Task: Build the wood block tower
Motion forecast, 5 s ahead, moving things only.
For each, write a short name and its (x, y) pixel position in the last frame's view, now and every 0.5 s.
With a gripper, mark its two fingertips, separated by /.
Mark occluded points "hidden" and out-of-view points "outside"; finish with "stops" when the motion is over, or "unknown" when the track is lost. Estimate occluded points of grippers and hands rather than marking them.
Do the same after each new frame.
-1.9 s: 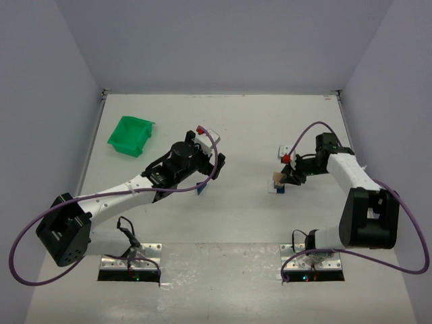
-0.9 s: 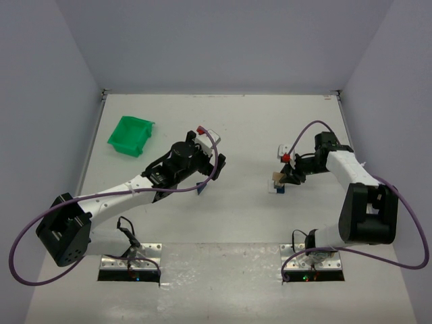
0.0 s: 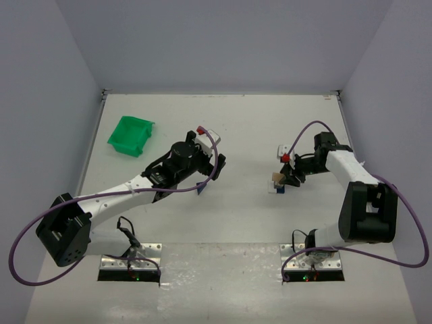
blue triangular block: (200, 187) (200, 187) (200, 187) (200, 187) (200, 187) (197, 185) (196, 178) (197, 161) (199, 151) stops
robot's left gripper: (207, 145)/(225, 161) (207, 145)/(225, 161) (197, 142)/(219, 154) (171, 161)/(194, 157) (163, 177)/(184, 169) (163, 178)/(184, 170) (166, 178)/(187, 171) (176, 170)/(195, 166) (187, 160)/(205, 159) (192, 154)/(206, 155) (193, 154)/(205, 154)
robot's right gripper: (279, 183)/(280, 175) (277, 187)/(280, 166) (270, 173)/(273, 149) (229, 165)/(228, 140) (212, 191)/(209, 171) (204, 189)/(202, 180) (205, 187)/(205, 187) (205, 163)/(205, 163) (206, 156)/(206, 156) stops

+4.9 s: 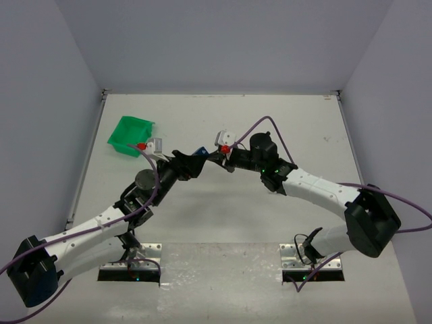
blue triangular block: (200, 153) (201, 153) (203, 157) (209, 166) (214, 174) (215, 177) (215, 178) (215, 178) (215, 173) hidden hidden
robot's left gripper: (193, 154)/(206, 155) (197, 153)/(202, 153) (196, 152)/(200, 153) (205, 160)/(209, 165) (213, 171)/(216, 177) (213, 173)/(215, 180) (213, 174)/(215, 181) (213, 174)/(215, 181) (203, 158)/(215, 184) (165, 141)/(189, 149) (160, 141)/(183, 146)
robot's right gripper: (207, 157)/(207, 157) (206, 160)/(206, 160) (205, 168)/(208, 158) (212, 187)/(210, 161) (220, 190)/(217, 166) (218, 185)/(217, 165) (218, 189)/(216, 171) (217, 184)/(215, 176) (217, 174)/(217, 167) (221, 167)/(224, 162) (224, 166)/(226, 162)

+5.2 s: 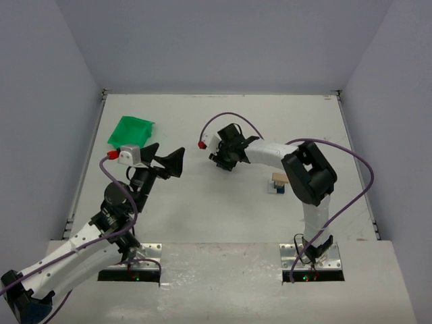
blue triangular block: hidden (247, 131) (275, 163) (277, 173) (279, 173) stops
robot's left gripper: (160, 142)/(184, 147) (175, 143)/(199, 145) (183, 141)/(206, 143) (187, 140)/(210, 143) stops
robot's right gripper: (223, 166)/(226, 161) (248, 136)/(250, 130) (277, 167)/(278, 161) (279, 177)/(281, 171) (281, 176)/(282, 170) (280, 177)/(281, 171) (280, 178)/(281, 172) (280, 178)/(282, 172) (281, 178)/(282, 172) (280, 181)/(283, 170) (277, 174)/(283, 151)

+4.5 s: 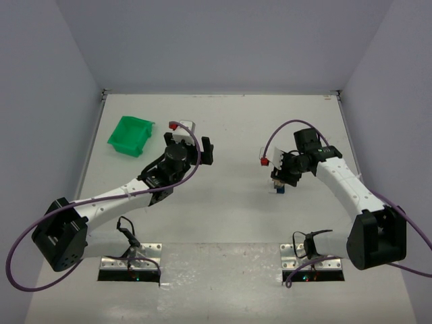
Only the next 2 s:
robot's left gripper: (188, 139)/(211, 144) (187, 138)/(211, 142) (175, 134)/(200, 133) (152, 139)/(175, 131) (151, 141)/(173, 132)
robot's right gripper: (280, 181)/(283, 170) (277, 173)/(283, 151) (271, 111)/(292, 97) (315, 157)/(334, 170) (320, 163)/(338, 178)

